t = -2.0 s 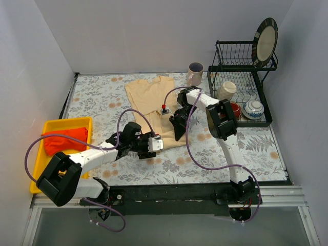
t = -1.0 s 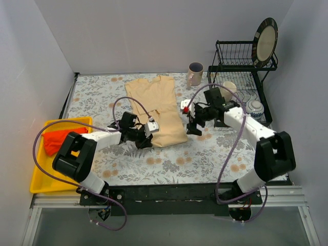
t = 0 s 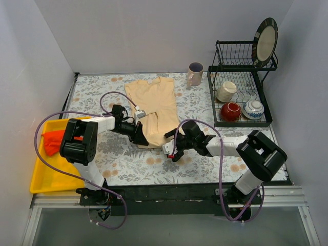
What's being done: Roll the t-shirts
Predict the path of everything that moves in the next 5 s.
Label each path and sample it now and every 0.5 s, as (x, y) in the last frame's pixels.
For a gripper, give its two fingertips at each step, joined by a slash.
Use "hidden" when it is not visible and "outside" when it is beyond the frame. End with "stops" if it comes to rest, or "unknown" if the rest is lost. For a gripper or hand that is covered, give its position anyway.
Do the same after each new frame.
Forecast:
pale yellow t-shirt: (154, 111) (153, 109) (152, 107) (152, 107) (152, 107) (153, 110) (154, 114) (155, 117) stops
robot's left gripper: (148, 143)/(149, 144) (144, 137)/(147, 141) (147, 143)/(148, 156) (146, 136)/(148, 149) (146, 136)/(149, 148) (147, 146)/(148, 147) (148, 149)/(148, 150) (147, 148)/(147, 149) (138, 147)/(139, 149) (147, 140)/(149, 150) (146, 144)/(148, 155)
robot's right gripper: (169, 151)/(164, 136) (161, 137)/(161, 136) (161, 135)/(161, 134) (162, 136)/(162, 135) (162, 136)/(162, 135) (165, 139)/(165, 138) (170, 147)/(169, 146) (168, 146)/(168, 146) (167, 143)/(167, 143) (165, 143)/(165, 142) (161, 144)/(161, 144)

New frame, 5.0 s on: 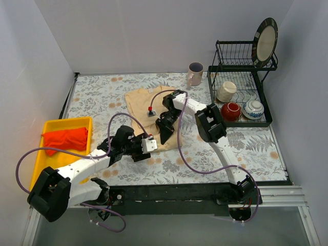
robot's left gripper: (146, 144)/(149, 155) (147, 144)/(149, 155) (150, 143)/(151, 152) (148, 142)/(149, 148) (147, 142)/(148, 147) (145, 141)/(145, 144) (142, 138)/(143, 141) (142, 140)/(144, 155) (142, 132)/(145, 145) (146, 140)/(146, 143) (147, 142)/(147, 144)
robot's right gripper: (161, 144)/(161, 144) (161, 144)/(161, 140) (185, 133)/(186, 118) (175, 150)/(171, 134) (171, 152)/(165, 137) (168, 144)/(165, 135) (164, 136)/(164, 135) (166, 137)/(166, 136) (167, 138)/(167, 138) (166, 138)/(166, 137) (179, 141)/(178, 124)

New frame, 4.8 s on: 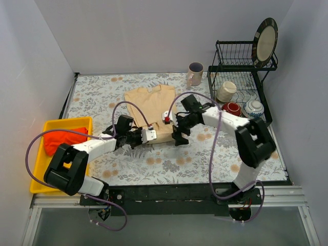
pale yellow t-shirt: (152, 114) (152, 118) (152, 119) (152, 120) (155, 128) (155, 134) stops
robot's left gripper: (146, 141)/(146, 143) (147, 144)/(147, 146) (146, 145)/(147, 147) (145, 145)/(145, 147) (144, 152)/(144, 153) (143, 160)/(143, 161) (141, 158)/(141, 159) (140, 155)/(140, 155) (132, 136)/(133, 140) (141, 145)/(142, 157) (143, 143)/(145, 155)
robot's right gripper: (175, 144)/(174, 130) (178, 153)/(176, 137) (172, 150)/(170, 134) (170, 143)/(170, 142) (173, 145)/(173, 145) (172, 152)/(172, 152) (170, 151)/(170, 151) (169, 149)/(169, 149) stops

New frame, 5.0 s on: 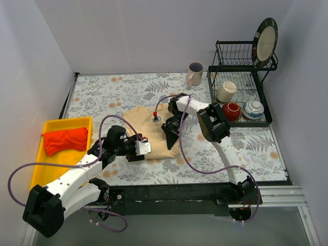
robot's left gripper: (143, 143)/(144, 155) (142, 151)/(143, 163) (144, 150)/(144, 156) (147, 151)/(146, 154) (147, 155)/(147, 157) (145, 155)/(144, 157) (144, 156)/(145, 157) (145, 157)/(145, 158) (137, 138)/(143, 145) (120, 91)/(135, 93) (137, 136)/(141, 156)
robot's right gripper: (168, 149)/(168, 149) (168, 149)/(168, 149) (169, 149)/(169, 148) (179, 140)/(179, 125) (173, 157)/(168, 140) (171, 159)/(166, 143) (171, 162)/(166, 148) (168, 161)/(164, 150) (164, 154)/(164, 153) (169, 151)/(169, 151) (168, 149)/(168, 149)

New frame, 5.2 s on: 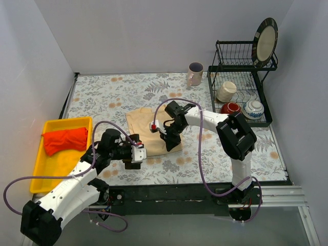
pale yellow t-shirt: (154, 131) (155, 131) (156, 129) (159, 131) (159, 133) (160, 133) (160, 133) (160, 133) (159, 133) (159, 134) (160, 136)
robot's left gripper: (142, 142)/(143, 162) (144, 149)/(144, 159) (145, 149)/(145, 151) (150, 151)/(150, 153) (151, 154)/(151, 156) (152, 154)/(152, 156) (151, 154)/(152, 156) (151, 154)/(151, 156) (148, 153)/(148, 155) (147, 151)/(147, 152) (146, 147)/(146, 147)
robot's right gripper: (167, 149)/(167, 149) (166, 149)/(165, 149) (166, 149)/(166, 148) (183, 137)/(185, 120) (179, 159)/(177, 141) (177, 161)/(175, 144) (175, 157)/(173, 139) (173, 155)/(171, 142) (173, 148)/(173, 147) (175, 150)/(175, 149) (174, 145)/(173, 145)

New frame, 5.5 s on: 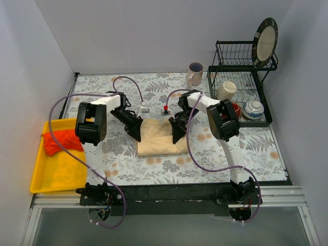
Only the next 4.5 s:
robot's left gripper: (140, 139)/(141, 141) (149, 139)/(149, 153) (150, 144)/(150, 157) (151, 145)/(151, 152) (154, 147)/(154, 152) (153, 150)/(152, 154) (151, 151)/(150, 154) (146, 143)/(147, 160) (147, 140)/(149, 158) (152, 142)/(154, 155)
robot's right gripper: (173, 143)/(173, 142) (174, 143)/(174, 142) (174, 143)/(174, 143) (174, 142)/(175, 142) (188, 135)/(189, 121) (177, 152)/(175, 136) (172, 153)/(170, 143) (171, 148)/(170, 146) stops

